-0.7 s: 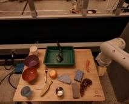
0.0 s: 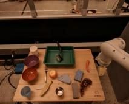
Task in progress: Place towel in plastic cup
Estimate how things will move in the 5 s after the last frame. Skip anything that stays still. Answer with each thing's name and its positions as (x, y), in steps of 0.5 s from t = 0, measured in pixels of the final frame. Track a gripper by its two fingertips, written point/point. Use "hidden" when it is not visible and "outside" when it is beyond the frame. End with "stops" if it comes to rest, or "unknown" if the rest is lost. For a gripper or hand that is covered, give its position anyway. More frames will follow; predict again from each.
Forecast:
robot's right gripper: (99, 75)/(95, 60) (99, 75)/(95, 60) (98, 76)/(93, 61) (96, 77)/(89, 62) (91, 78)/(82, 64) (85, 79)/(76, 66) (81, 80)/(70, 68) (76, 81)/(66, 70) (72, 83)/(62, 72) (70, 85)/(61, 74) (69, 86)/(60, 75)

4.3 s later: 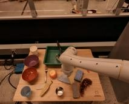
folded gray towel: (65, 79) (64, 79) (63, 79) (62, 79) (62, 79) (61, 79) (60, 78) (59, 78) (58, 78) (58, 78) (57, 78)
robot's right gripper: (71, 84)/(61, 73) (69, 85)/(60, 75) (69, 85)/(61, 73) (69, 84)/(62, 72) (68, 85)/(62, 73) (67, 86)/(61, 74) (64, 82)/(62, 77) (63, 80)/(63, 79) (63, 80)/(62, 79) (61, 80)/(61, 78) (58, 80)/(57, 78)

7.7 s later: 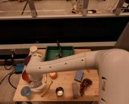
folded gray towel: (35, 84) (35, 84) (34, 84) (32, 84) (30, 85) (29, 86) (29, 87) (28, 88) (28, 88) stops
robot's right gripper: (35, 86)/(34, 85) (35, 85)/(34, 85) (33, 86)/(32, 85) (32, 86)/(30, 85) (30, 87)/(28, 86) (28, 89)/(26, 87) (27, 90)/(26, 89) (27, 89)/(26, 89) (26, 89)/(25, 89) (26, 89)/(25, 88) (25, 89)/(24, 89)

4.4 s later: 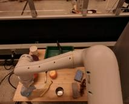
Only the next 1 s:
robot's right gripper: (26, 89)/(25, 88) (25, 89)/(24, 89) (26, 90)/(22, 88)

